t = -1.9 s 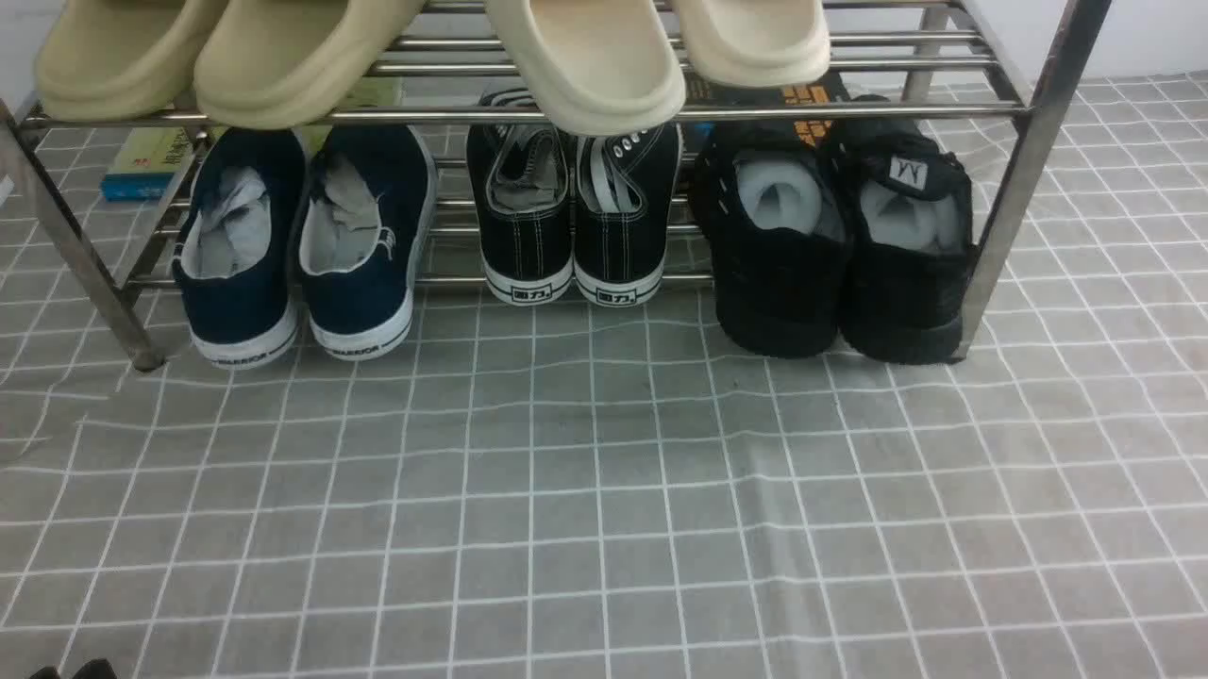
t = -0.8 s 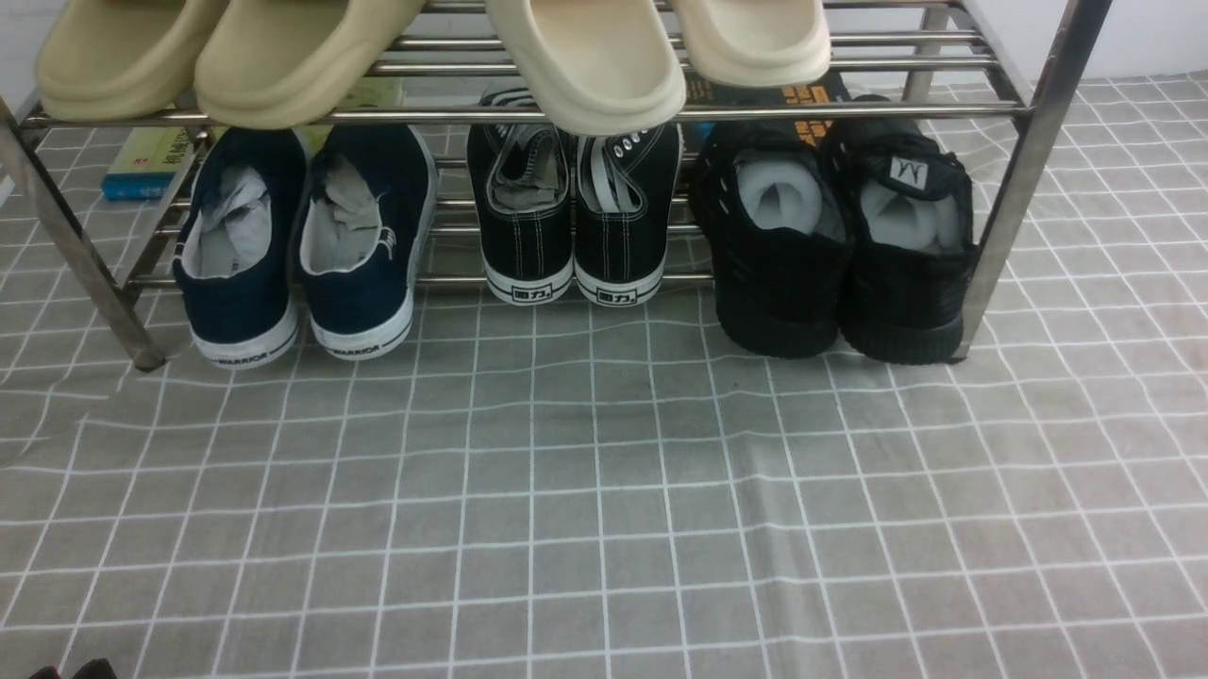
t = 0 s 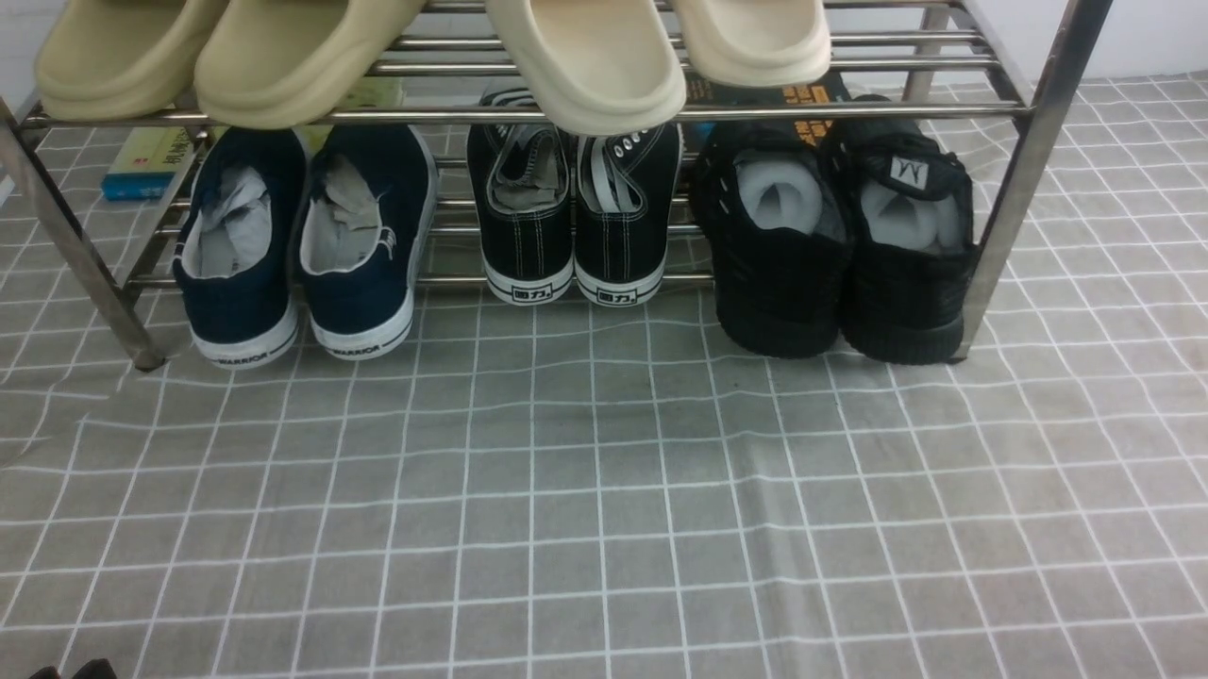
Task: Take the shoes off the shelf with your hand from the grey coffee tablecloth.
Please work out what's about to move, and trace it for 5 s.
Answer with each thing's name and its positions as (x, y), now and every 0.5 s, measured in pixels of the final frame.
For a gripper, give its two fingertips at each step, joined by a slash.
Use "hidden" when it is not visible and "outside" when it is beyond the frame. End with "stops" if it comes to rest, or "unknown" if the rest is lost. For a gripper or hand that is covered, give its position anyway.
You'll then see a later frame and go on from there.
black knit sneaker: (766, 232) (766, 232) (766, 232) (768, 236) (776, 254) (784, 272) (798, 313) (744, 426) (825, 521) (780, 473) (759, 482)
robot's right gripper: outside outside (930, 405)/(942, 403) (752, 256)/(813, 223) (729, 289)/(779, 255) (762, 284)/(765, 282) (784, 319)/(787, 317) (731, 430)/(734, 426) (796, 524)/(799, 520) (761, 488)/(764, 484) (728, 521)/(748, 493)

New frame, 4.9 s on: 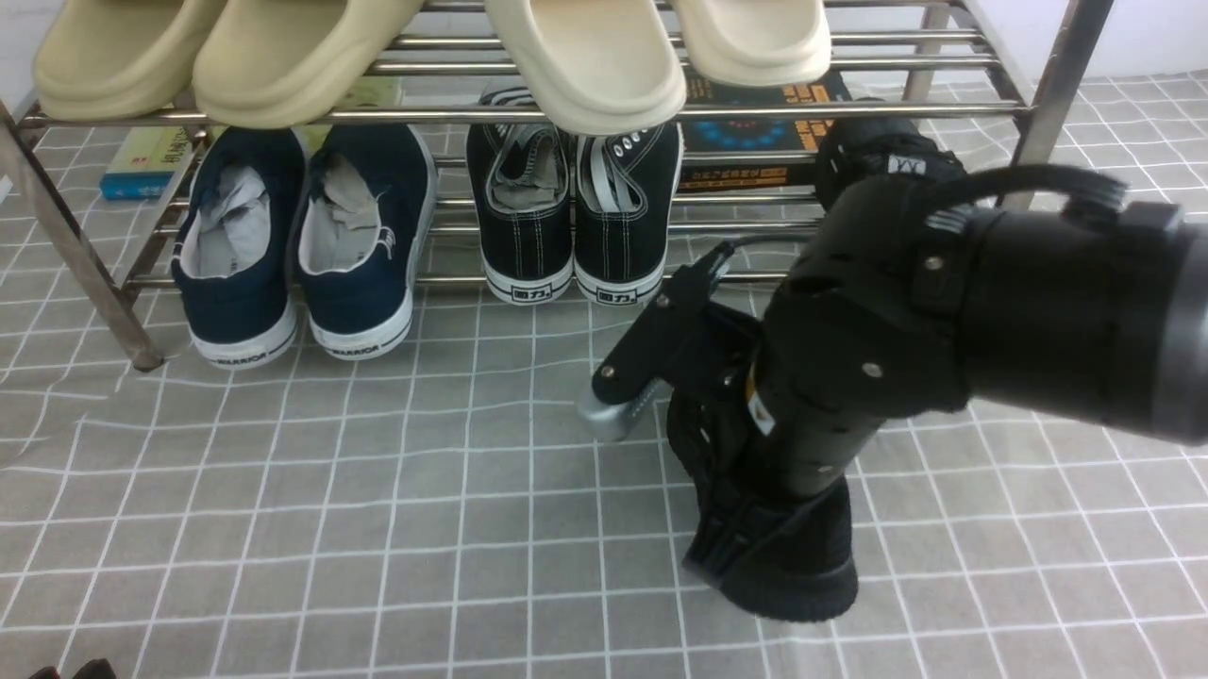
black sneaker with M label: (900, 234) (900, 234) (907, 258) (914, 288) (936, 451) (929, 507) stops
robot's right gripper: (739, 507)/(749, 492) (779, 403)/(829, 356) (845, 254)/(901, 227) (885, 287)/(887, 286) (923, 479)/(926, 478) (914, 546)/(919, 544) (866, 507)/(913, 485) (1155, 477)/(1155, 477) (1125, 543)/(1125, 542) (1125, 540)/(1126, 539) outside

